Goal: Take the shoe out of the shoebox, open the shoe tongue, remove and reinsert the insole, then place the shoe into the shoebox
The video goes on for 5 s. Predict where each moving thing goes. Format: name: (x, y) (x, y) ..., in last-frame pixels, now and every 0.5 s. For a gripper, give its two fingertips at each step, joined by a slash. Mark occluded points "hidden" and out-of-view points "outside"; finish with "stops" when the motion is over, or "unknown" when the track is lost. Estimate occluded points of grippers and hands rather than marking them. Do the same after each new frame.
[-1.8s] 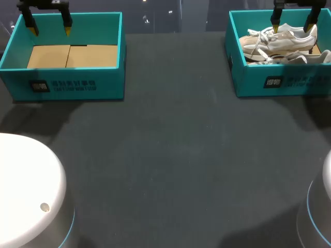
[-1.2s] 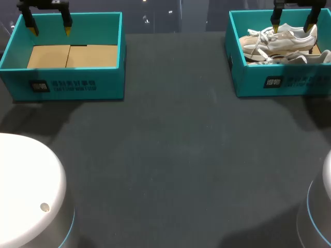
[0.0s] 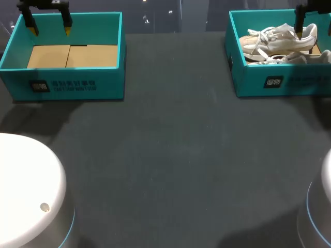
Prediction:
white sneaker: (291, 65) (291, 65) (291, 65) (291, 65) (291, 65) (291, 65) (291, 60) (291, 52) (290, 42) (285, 29) (272, 32)
robot's right gripper: (300, 40)/(326, 36) (312, 49)/outside (319, 56)/outside (317, 63)/outside (315, 68)/outside (317, 69)/outside (323, 69)/(328, 68) (327, 62)/(330, 62) (330, 45)/outside outside (317, 30)/(321, 30)

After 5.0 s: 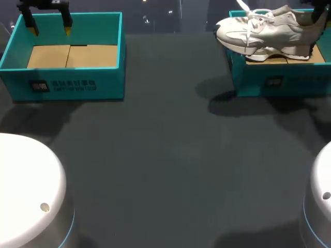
white sneaker: (272, 32) (258, 46) (242, 68) (221, 102) (205, 124) (192, 141) (178, 157) (174, 160) (172, 161) (173, 159) (173, 158)
robot's right gripper: (317, 30)/(321, 30) (299, 47)/(304, 46) (289, 62)/(294, 61) (266, 101)/(270, 100) (261, 108)/(265, 107) (241, 132)/(245, 131) (227, 148)/(230, 147) (219, 153)/(223, 152) (220, 151)/(223, 150) (221, 150)/(224, 150) (218, 151)/(225, 149)

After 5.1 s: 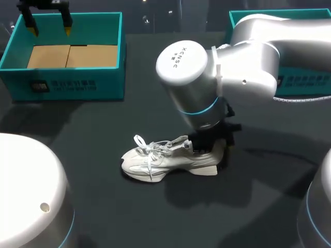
robot's right gripper: (215, 151)/(227, 149) (203, 145)/(232, 135) (223, 146)/(248, 130) (247, 156)/(260, 134) (258, 157)/(261, 135) (260, 163)/(260, 138) (258, 168)/(258, 142) (246, 169)/(246, 144) (238, 170)/(241, 145) (224, 170)/(226, 147) (215, 169)/(216, 146)

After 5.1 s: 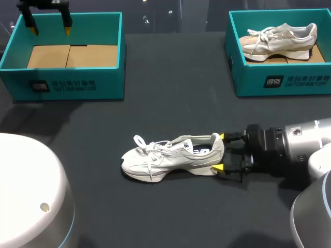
robot's left gripper: (39, 35)/(67, 35) (39, 35)/(67, 35) (39, 35)/(67, 35) (39, 35)/(67, 35) (40, 35)/(67, 35) (79, 42)/(108, 44) (89, 48)/(119, 49) (109, 73)/(140, 76) (119, 87)/(151, 90) (141, 116)/(173, 117) (158, 131)/(188, 133)
robot's right gripper: (213, 169)/(214, 146) (206, 171)/(206, 148) (201, 171)/(201, 148) stops

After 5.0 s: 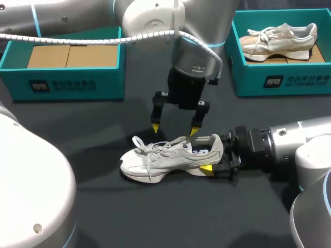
robot's left gripper: (158, 131)/(188, 133) (167, 141)/(194, 144) (162, 149)/(187, 155) (164, 148)/(176, 151) (159, 146)/(160, 146) (135, 147)/(136, 147) (109, 152)/(130, 154) (117, 128)/(143, 132) (144, 118)/(149, 121) (159, 127)/(159, 127) (171, 135)/(171, 135)

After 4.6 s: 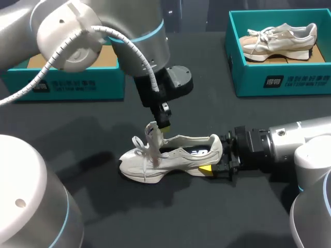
robot's left gripper: (165, 131)/(165, 131) (172, 137)/(172, 137) (184, 141)/(184, 141) (187, 154)/(187, 154) (178, 164)/(177, 170) (178, 156)/(178, 174) (178, 160)/(178, 161) (178, 153)/(178, 153) (178, 153)/(178, 153) (184, 163)/(184, 168) (184, 164)/(183, 169)

